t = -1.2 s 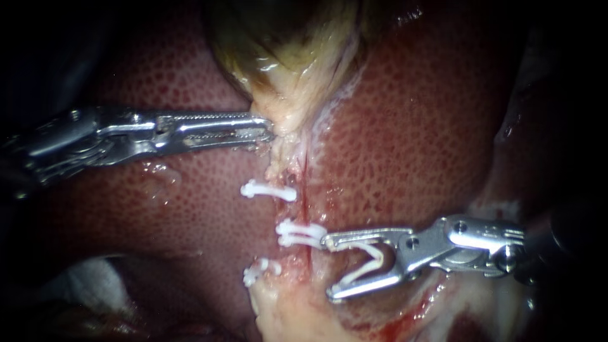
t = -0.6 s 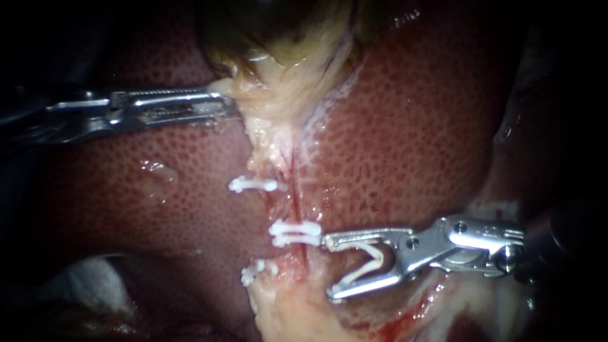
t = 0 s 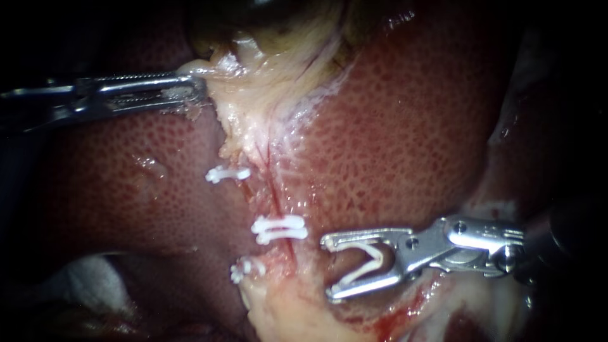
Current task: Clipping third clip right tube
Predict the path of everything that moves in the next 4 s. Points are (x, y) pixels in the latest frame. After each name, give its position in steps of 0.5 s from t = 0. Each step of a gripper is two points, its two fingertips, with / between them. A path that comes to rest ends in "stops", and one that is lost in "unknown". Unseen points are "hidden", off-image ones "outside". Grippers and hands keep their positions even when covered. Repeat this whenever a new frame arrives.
white surgical clip: (361, 263) (344, 244) (318, 207) (297, 194) (286, 195) (288, 195) (280, 206) (269, 210) (263, 202)
right gripper: (322, 241)/(329, 295) (306, 223)/(311, 275) (284, 188)/(286, 235) (272, 175)/(264, 219) (262, 177)/(253, 220) (260, 178)/(256, 218) (248, 193)/(250, 231) (234, 199)/(238, 235) (231, 197)/(233, 215)

